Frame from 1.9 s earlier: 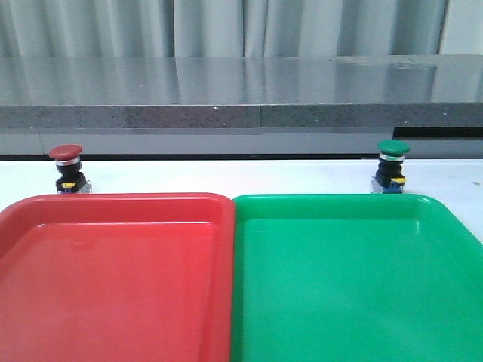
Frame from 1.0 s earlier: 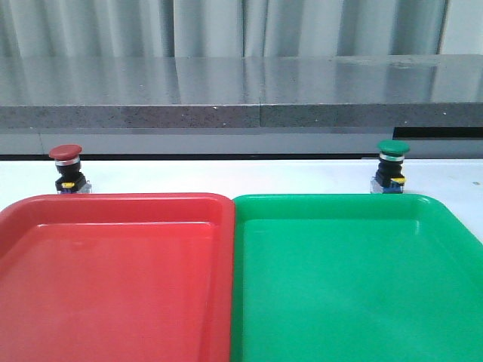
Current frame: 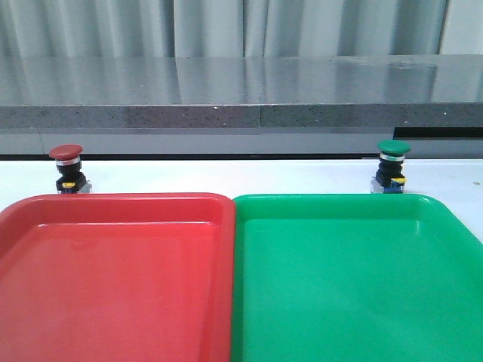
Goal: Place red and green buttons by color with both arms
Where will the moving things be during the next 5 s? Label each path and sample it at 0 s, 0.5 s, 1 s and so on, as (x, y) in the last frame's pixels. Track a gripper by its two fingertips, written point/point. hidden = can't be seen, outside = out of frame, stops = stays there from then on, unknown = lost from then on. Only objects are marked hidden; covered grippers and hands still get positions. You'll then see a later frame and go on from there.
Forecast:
red push button: (70, 170) (70, 170) (70, 170) (70, 170) (70, 170) (70, 170) (72, 166) (76, 143) (75, 172) (73, 201) (63, 238)
robot's left gripper: outside outside outside/(49, 66) (35, 121)/(87, 112) (60, 158)/(107, 151) (73, 178)/(118, 171) (84, 176)/(108, 172) (90, 144)/(114, 141) (76, 135)/(104, 130) (87, 202)/(119, 197) (74, 244)/(107, 238)

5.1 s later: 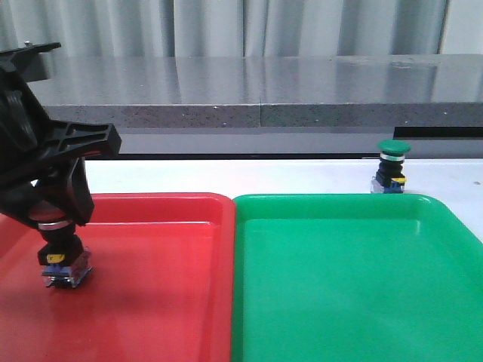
red push button: (60, 245) (49, 246) stops
robot's left gripper: (74, 243)/(107, 238) (65, 243)/(119, 234) (42, 205)/(97, 195) outside outside outside outside outside outside stops

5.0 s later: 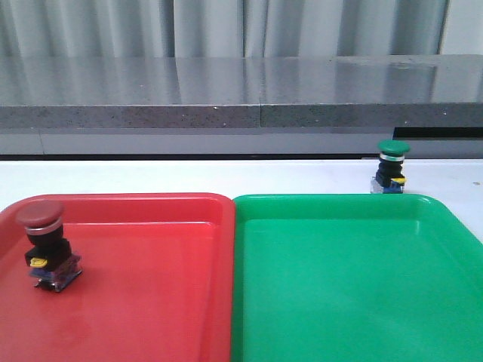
green push button: (390, 169) (390, 169) (390, 169) (390, 169) (390, 169) (390, 169) (390, 169) (391, 158) (391, 107) (382, 135) (365, 229)
robot's right gripper: outside outside outside (475, 45)/outside (397, 106)/(453, 110) (372, 145)/(421, 148) (362, 167)/(409, 169) (373, 167)/(400, 169) (371, 97)/(400, 100) (360, 123)/(396, 126) (336, 224)/(376, 228)

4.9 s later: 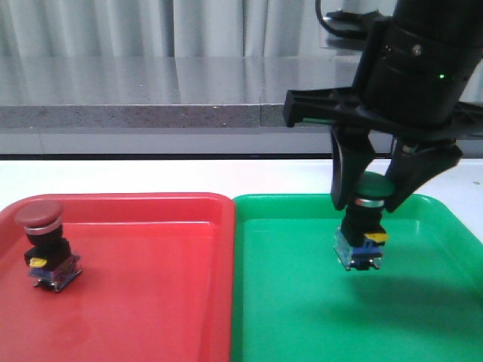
green push button: (364, 222) (370, 258) (369, 261) stops
robot's right gripper: (336, 211)/(377, 214) (341, 249)/(382, 252) (333, 253)/(388, 257) (318, 227)/(391, 232) (426, 130)/(468, 136) outside outside outside outside outside outside

